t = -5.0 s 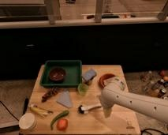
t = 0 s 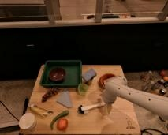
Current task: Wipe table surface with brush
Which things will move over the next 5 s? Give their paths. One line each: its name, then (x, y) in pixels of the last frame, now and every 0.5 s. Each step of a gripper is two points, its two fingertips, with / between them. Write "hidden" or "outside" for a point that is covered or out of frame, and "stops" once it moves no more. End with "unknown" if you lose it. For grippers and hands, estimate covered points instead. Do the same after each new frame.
white dish brush with black bristles: (95, 107) (95, 108) (95, 108) (95, 109) (96, 110) (96, 110) (96, 111) (96, 112) (96, 112) stops
robot's right gripper: (106, 115)/(101, 97) (106, 115)/(101, 98) (106, 115)/(101, 98) (106, 115)/(101, 98) (106, 115)/(101, 98) (106, 114)/(101, 98) (106, 113)/(102, 100) (105, 107)/(104, 104) (104, 106)/(104, 104) (103, 106)/(103, 104) (102, 106)/(101, 104)

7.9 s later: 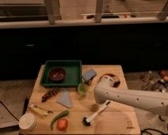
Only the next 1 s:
robot's right gripper: (98, 104)/(97, 102) (99, 108)/(97, 99) (104, 112)/(97, 95)

